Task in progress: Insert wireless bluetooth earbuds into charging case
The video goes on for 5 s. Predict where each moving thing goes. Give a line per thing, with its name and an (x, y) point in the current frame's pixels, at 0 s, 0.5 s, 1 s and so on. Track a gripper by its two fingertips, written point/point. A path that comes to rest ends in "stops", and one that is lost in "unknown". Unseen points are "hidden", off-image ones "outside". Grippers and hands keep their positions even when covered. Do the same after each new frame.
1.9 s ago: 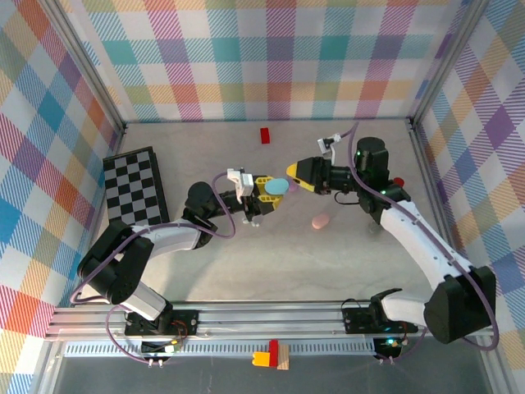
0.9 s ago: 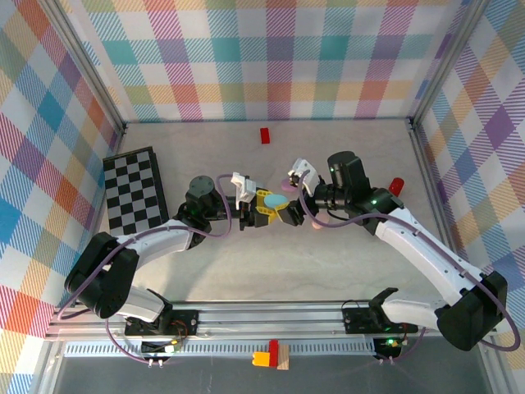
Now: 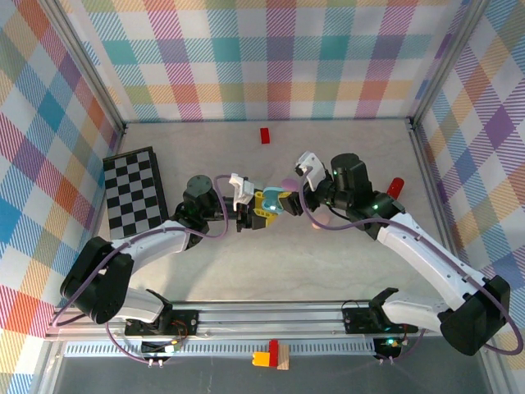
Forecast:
blue charging case: (274, 199) (274, 199) (263, 194) (252, 189) (242, 185) (241, 186) (241, 186) (243, 185) (258, 180) (272, 175) (283, 176)
robot's left gripper: (277, 203)/(277, 215) (276, 201)/(277, 213) (268, 195)/(270, 206) (258, 193)/(261, 203) (246, 188)/(249, 197) (245, 188)/(248, 199) (246, 189)/(249, 199) (244, 189)/(249, 199) (258, 184)/(263, 193) (275, 178)/(280, 187) (286, 178)/(291, 188)
robot's right gripper: (283, 189)/(304, 168) (285, 191)/(303, 170) (313, 166)/(334, 164) (311, 168)/(333, 165) (309, 172)/(320, 167) (311, 177)/(318, 173) (311, 178)/(315, 176) (313, 178)/(318, 178) (310, 181)/(313, 183) (303, 174)/(305, 176) (289, 173)/(291, 175)

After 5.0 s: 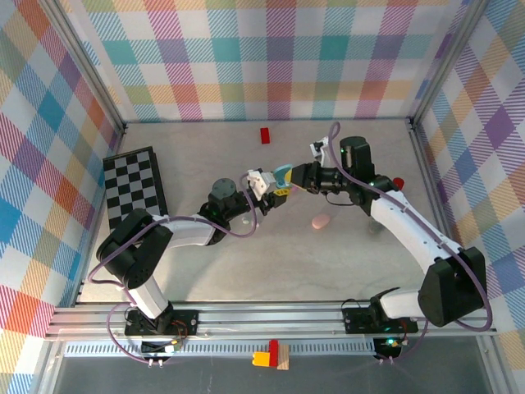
blue charging case: (283, 176) (285, 179) (284, 180) (281, 178) (266, 164) (232, 153) (211, 148) (209, 150) (207, 153) stops
blue earbud: hidden hidden hidden hidden (272, 170) (238, 159) (217, 153) (215, 155) (214, 157) stops
robot's left gripper: (286, 178)/(291, 188) (288, 180)/(294, 190) (287, 182)/(292, 191) (287, 183)/(292, 192) (263, 163)/(270, 171) (223, 150)/(232, 156) (210, 153)/(220, 160) (207, 157)/(217, 164) stops
robot's right gripper: (289, 173)/(292, 175) (285, 175)/(288, 176) (282, 177)/(286, 178) (283, 176)/(292, 178) (290, 172)/(301, 172) (269, 188)/(281, 190) (234, 195)/(242, 197) (216, 197)/(224, 198) (214, 199)/(220, 199) (213, 202)/(218, 202) (213, 204)/(218, 204)

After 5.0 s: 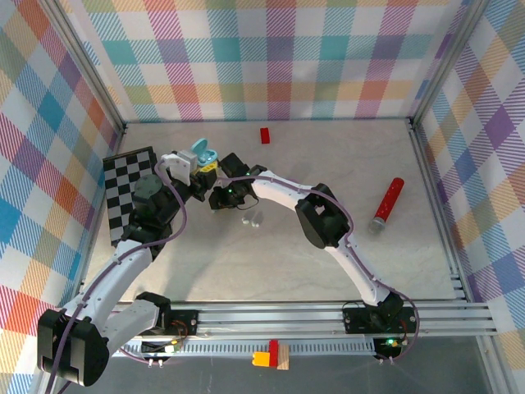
blue charging case: (204, 152) (205, 153) (222, 163) (245, 177) (257, 186) (258, 188) (258, 189) (258, 189) (259, 187) (260, 185) (260, 181)
blue earbud: (211, 156) (212, 157) (228, 167) (250, 182) (262, 191) (262, 194) (262, 195) hidden hidden (263, 190) hidden
blue earbud: (215, 209) hidden hidden hidden hidden hidden (264, 182) (261, 184) (258, 187) (256, 190) hidden
robot's left gripper: (204, 156)/(214, 162) (204, 156)/(214, 162) (214, 162)/(223, 168) (248, 185)/(254, 193) (258, 188)/(262, 197) (259, 191)/(263, 201) (259, 192)/(263, 202) (260, 192)/(264, 202) stops
robot's right gripper: (213, 204)/(218, 204) (222, 206)/(226, 205) (269, 194)/(273, 194) (289, 189)/(293, 187) (283, 184)/(287, 182) (269, 182)/(273, 179) (266, 184)/(270, 181) (263, 187)/(268, 182) (263, 186)/(269, 181) (266, 178)/(272, 173) (258, 168)/(263, 165)

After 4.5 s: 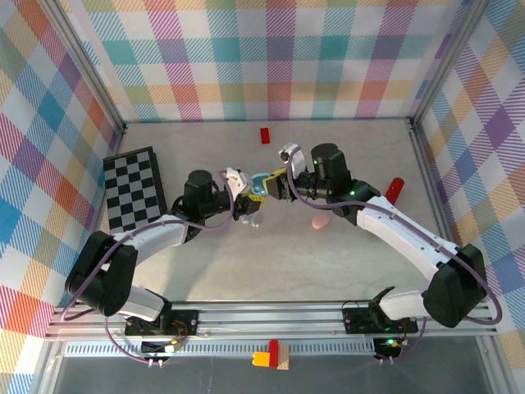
blue charging case: (260, 185) (260, 181) (259, 177) (264, 176) (276, 179) (288, 183) (301, 190) (313, 201) stops
robot's left gripper: (262, 188)/(266, 197) (262, 190)/(266, 199) (261, 182)/(266, 191) (261, 171)/(266, 181) (262, 172)/(268, 183) (254, 169)/(268, 197) (248, 177)/(264, 203) (227, 171)/(250, 188) (188, 181)/(211, 174) (185, 183)/(206, 175) (184, 185)/(207, 178)
robot's right gripper: (266, 178)/(272, 173) (258, 168)/(263, 165) (262, 176)/(271, 171) (267, 168)/(272, 172) (264, 172)/(265, 174) (285, 173)/(288, 175) (305, 196)/(310, 198) (312, 198)/(327, 200) (266, 188)/(283, 174) (255, 188)/(266, 172) (257, 190)/(266, 180)

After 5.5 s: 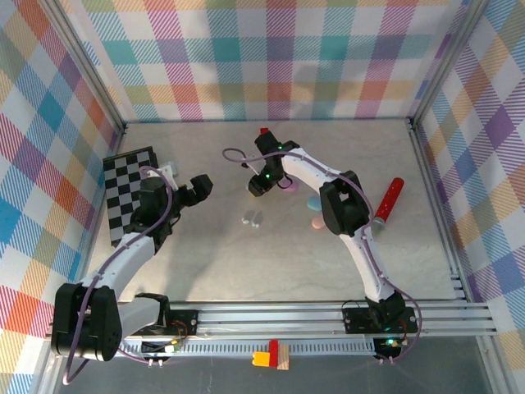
mint green charging case: (253, 186) (264, 182) (272, 192) (272, 202) (272, 206) (272, 208) (273, 207) (274, 206) (265, 195) (235, 176) (220, 169)
robot's left gripper: (185, 184)/(208, 178) (215, 181)/(234, 191) (254, 199)/(261, 220) (270, 203)/(272, 222) (273, 207)/(274, 221) (274, 210)/(274, 220) (274, 210)/(274, 219) (273, 211)/(273, 221) (264, 198)/(266, 208) (236, 180)/(240, 188) (217, 170)/(222, 177)
robot's right gripper: (256, 190)/(262, 184) (266, 185)/(272, 178) (279, 197)/(283, 189) (278, 208)/(281, 200) (278, 214)/(280, 206) (278, 217)/(281, 204) (281, 212)/(288, 197) (284, 197)/(293, 182) (300, 175)/(313, 172) (278, 208)/(290, 210) (254, 209)/(263, 209)

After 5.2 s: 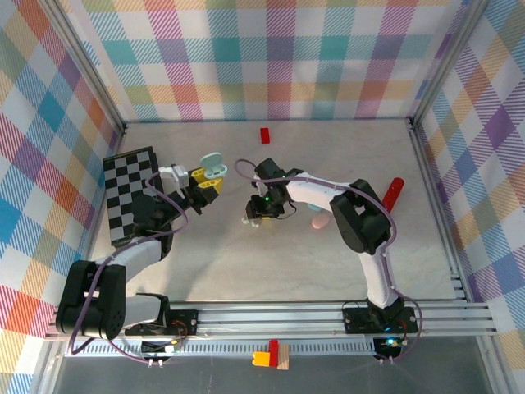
mint green charging case: (214, 166) (215, 167) (216, 167) (216, 168) (215, 168) (209, 166) (203, 164) (205, 165) (210, 166) (215, 167) (217, 168)
pale mint earbud: (255, 225) (255, 225) (261, 226) (288, 227) (292, 227) (292, 227) hidden hidden hidden hidden hidden
robot's left gripper: (215, 170)/(220, 177) (216, 171)/(221, 179) (217, 172)/(222, 179) (217, 173)/(222, 180) (217, 173)/(222, 180) (207, 170)/(213, 177) (204, 168)/(210, 175) (204, 169)/(211, 175) (204, 169)/(211, 175) (208, 172)/(214, 178) (226, 176)/(232, 184)
robot's right gripper: (252, 214)/(261, 214) (253, 218)/(258, 217) (259, 220)/(263, 219) (288, 223)/(293, 221) (292, 216)/(306, 210) (288, 221)/(297, 214) (289, 223)/(296, 217) (290, 222)/(295, 218) (291, 222)/(295, 219) (289, 220)/(294, 218) (283, 203)/(287, 201)

